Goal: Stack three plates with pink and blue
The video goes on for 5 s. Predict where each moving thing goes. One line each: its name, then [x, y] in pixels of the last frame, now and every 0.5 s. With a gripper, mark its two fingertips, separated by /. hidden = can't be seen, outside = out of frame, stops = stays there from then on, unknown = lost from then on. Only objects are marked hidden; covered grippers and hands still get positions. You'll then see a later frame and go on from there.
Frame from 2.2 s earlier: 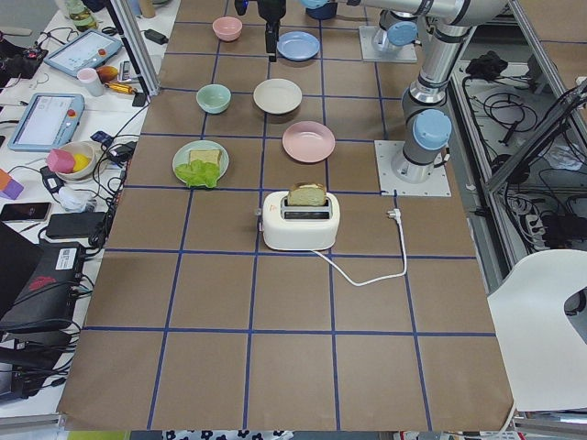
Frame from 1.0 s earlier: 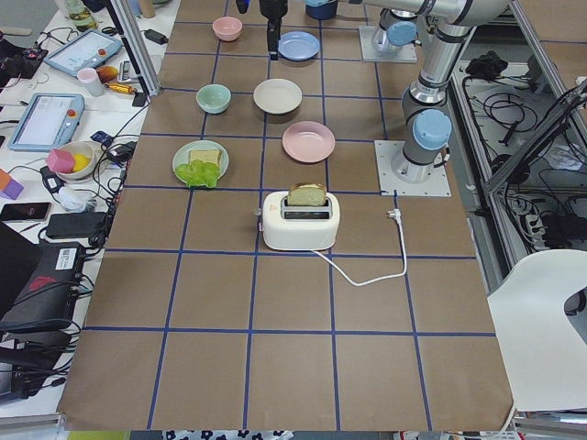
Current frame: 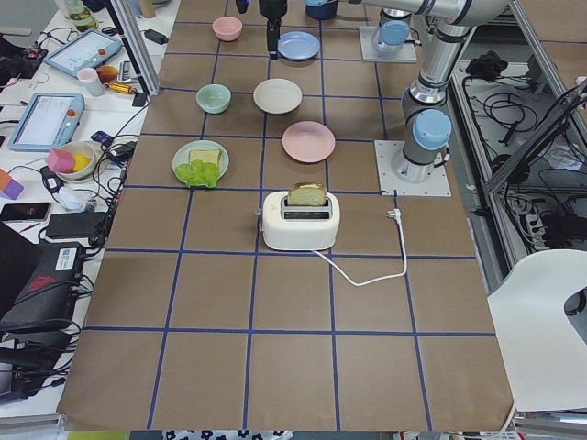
pink plate: [308, 141] [308, 141] [308, 141] [308, 141] [308, 141] [308, 141] [308, 141] [307, 141] [305, 139] [302, 137] [296, 122]
blue plate: [298, 46] [298, 46] [298, 46] [298, 46] [298, 46] [295, 43] [292, 40] [289, 36] [287, 32] [284, 28] [280, 23]
left gripper: [273, 60]/[273, 56] [274, 59]/[274, 55] [274, 59]/[274, 55] [274, 60]/[274, 56] [273, 67]/[273, 63] [283, 88]/[283, 84] [297, 113]/[297, 109] [306, 130]/[306, 125] [306, 124]/[306, 121] [306, 119]/[306, 116] [300, 104]/[300, 102]
right gripper: outside outside [295, 32]/[295, 29] [298, 38]/[298, 34] [300, 38]/[300, 35] [297, 33]/[297, 30] [294, 28]/[294, 25] [291, 23]/[291, 20] [289, 18]/[289, 15] [287, 14]/[287, 11] outside

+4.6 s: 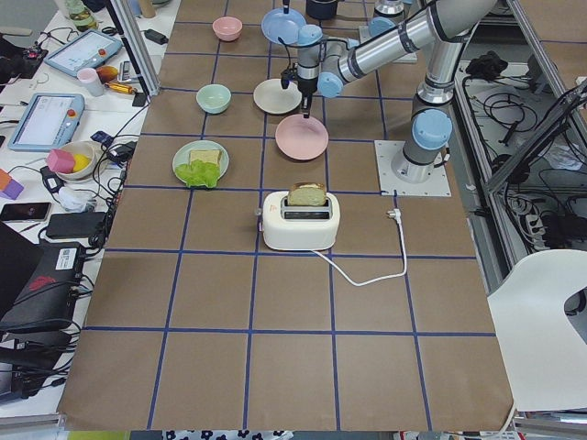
pink plate: [302, 137] [294, 118] [287, 100] [280, 86] [279, 89] stops
blue plate: [283, 27] [279, 22] [276, 17] [272, 14] [272, 16] [272, 19] [272, 29] [272, 47] [272, 66] [272, 82] [274, 89]
left gripper: [306, 118]/[306, 115] [298, 100]/[298, 97] [290, 82]/[290, 79] [282, 68]/[282, 65] [276, 70]/[276, 66] [269, 72]/[269, 68] [264, 67]/[264, 63] [267, 57]/[267, 53] [274, 54]/[274, 51] [279, 63]/[279, 59] [282, 64]/[282, 60]
right gripper: [286, 13]/[286, 10] outside outside outside outside [272, 4]/[272, 1] [273, 13]/[273, 10] [274, 31]/[274, 28] [275, 50]/[275, 47] [277, 68]/[277, 65] [273, 68]/[273, 64]

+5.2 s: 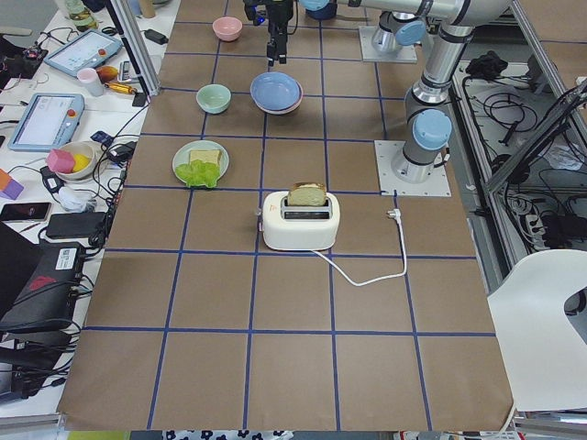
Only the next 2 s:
right gripper: [271, 66]/[271, 62] [275, 52]/[275, 49] [279, 43]/[279, 39] stops

